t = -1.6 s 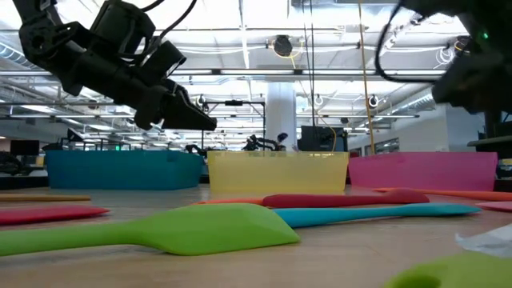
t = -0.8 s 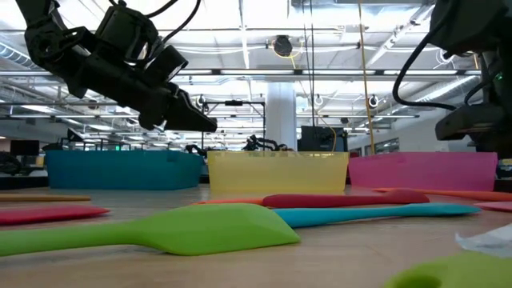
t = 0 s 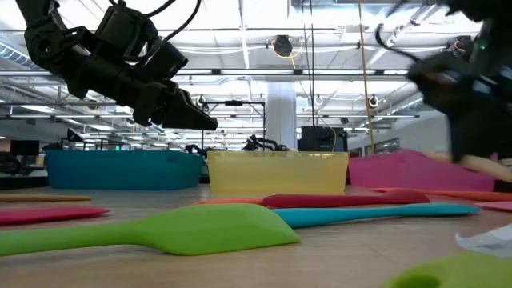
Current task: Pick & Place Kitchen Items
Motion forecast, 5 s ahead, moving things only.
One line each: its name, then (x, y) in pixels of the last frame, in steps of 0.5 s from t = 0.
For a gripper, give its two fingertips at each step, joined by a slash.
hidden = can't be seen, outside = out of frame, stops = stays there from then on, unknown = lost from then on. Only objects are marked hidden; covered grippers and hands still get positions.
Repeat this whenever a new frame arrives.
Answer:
knife with pale handle: (462, 162) (356, 102) (279, 60) (258, 50) (252, 40) (252, 35) (249, 34) (245, 34) (236, 40) (214, 65) (192, 89)
robot's left gripper: (218, 124)/(217, 125) (217, 122)/(216, 119) (224, 95)/(220, 92) (234, 81)/(231, 67) (246, 73)/(246, 57) (248, 68)/(248, 51) (249, 68)/(249, 52) (246, 75)/(250, 60) (247, 73)/(248, 68) (240, 79)/(241, 74) (180, 109)/(182, 108)
robot's right gripper: (451, 162)/(461, 167) (328, 94)/(332, 100) (273, 73)/(275, 79) (253, 65)/(254, 70) (246, 51)/(247, 56) (247, 45)/(248, 50) (247, 39)/(248, 44) (235, 38)/(237, 42) (236, 44)/(237, 49) (235, 62)/(238, 69) (236, 73)/(241, 80)

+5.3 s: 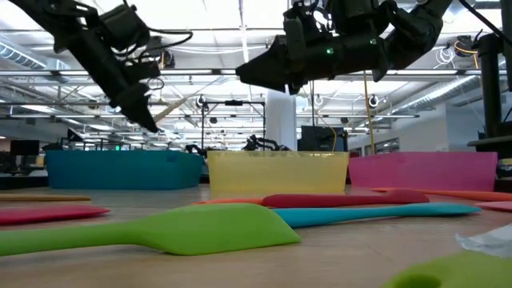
teal bin: (124, 170) (124, 170) (125, 170) (131, 170) (138, 170) stops
robot's left gripper: (155, 131)/(157, 131) (121, 145)/(121, 148) (99, 163)/(96, 165) (95, 176)/(90, 180) (105, 170)/(102, 175) (122, 160)/(119, 165) (155, 130)/(152, 134) (128, 125)/(122, 123) (37, 142)/(26, 137) outside outside
robot's right gripper: (236, 72)/(241, 79) (236, 71)/(241, 78) (236, 71)/(241, 78) (237, 74)/(241, 80) (237, 75)/(241, 81) (237, 79)/(242, 86) (237, 79)/(242, 86) (237, 79)/(242, 87) (240, 90)/(244, 96) stops

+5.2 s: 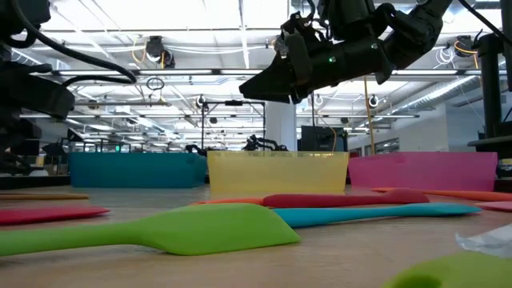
light wooden spoon: (30, 196) (66, 170) (136, 145) (207, 119) (249, 104) hidden hidden hidden hidden hidden hidden
yellow bin: (278, 172) (278, 172) (278, 172) (278, 172) (274, 172) (266, 172) (257, 171) stops
robot's left gripper: outside (69, 169)/(68, 169) (154, 120)/(153, 120) (235, 68)/(235, 68) (261, 124)/(262, 124) (251, 166)/(251, 167) (249, 171)/(249, 172) (248, 170)/(249, 173) (254, 120)/(256, 121) (213, 59)/(213, 55) (120, 71)/(119, 60)
robot's right gripper: (239, 89)/(244, 95) (240, 93)/(245, 98) (266, 98)/(268, 102) (321, 115)/(321, 119) (335, 131)/(335, 134) (321, 116)/(323, 119) (317, 111)/(320, 115) (308, 96)/(310, 100) (306, 113)/(308, 115) (290, 104)/(290, 107) (279, 64)/(277, 66)

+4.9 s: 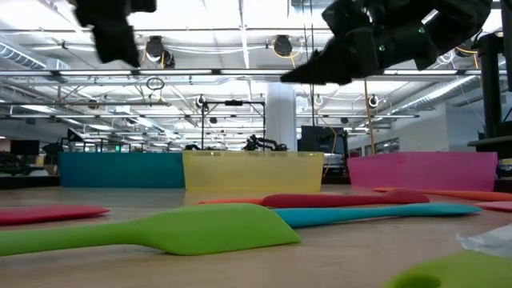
robot's left gripper: (140, 67)/(139, 57) outside outside outside outside outside outside outside outside outside outside
robot's right gripper: (283, 76)/(280, 79) (276, 37)/(276, 36) (276, 37)/(275, 38) (276, 19)/(278, 16) outside outside outside outside outside stops

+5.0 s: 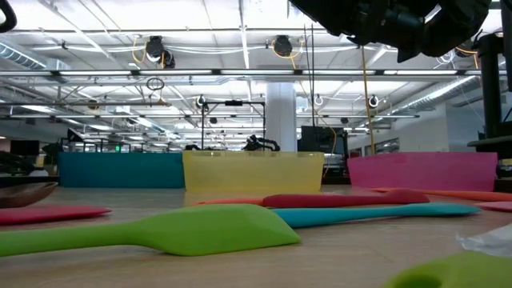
dark wooden spoon: (12, 195) (61, 166) (111, 136) (204, 106) (254, 86) (248, 144) hidden hidden hidden hidden hidden
robot's left gripper: outside outside (71, 142)/(72, 142) (194, 119)/(195, 120) (246, 97)/(247, 97) (234, 159)/(235, 161) (235, 175)/(236, 177) (238, 170)/(241, 174) (254, 98)/(258, 97) (253, 85)/(255, 84) (252, 88)/(254, 86)
robot's right gripper: outside outside (275, 29)/(277, 37) (278, 70)/(281, 81) (301, 126)/(308, 130) (311, 139)/(315, 144) (308, 133)/(311, 138) (291, 105)/(293, 109) (291, 105)/(292, 108) (309, 83)/(298, 91) (323, 139)/(305, 145)

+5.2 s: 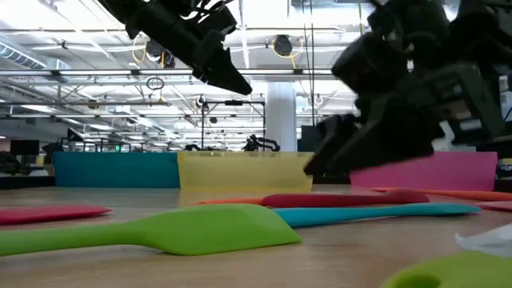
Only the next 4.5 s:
dark red silicone spatula: (346, 199) (349, 199) (352, 199) (332, 123) (293, 90) (265, 110) (259, 145) (256, 146) hidden hidden
robot's left gripper: (249, 92)/(251, 91) (247, 94)/(249, 93) (246, 95)/(248, 94) (249, 85)/(249, 83) (219, 6)/outside outside (199, 3)/outside (199, 3)/outside (196, 10)/(195, 4) (195, 11)/(194, 7)
robot's right gripper: (316, 169)/(299, 172) (318, 238)/(302, 230) (303, 224)/(297, 221) (276, 92)/(272, 92) (267, 79)/(268, 79) (216, 92)/(219, 92) (225, 143)/(227, 143) (220, 145)/(223, 145) (220, 169)/(223, 169) (216, 163)/(221, 162)

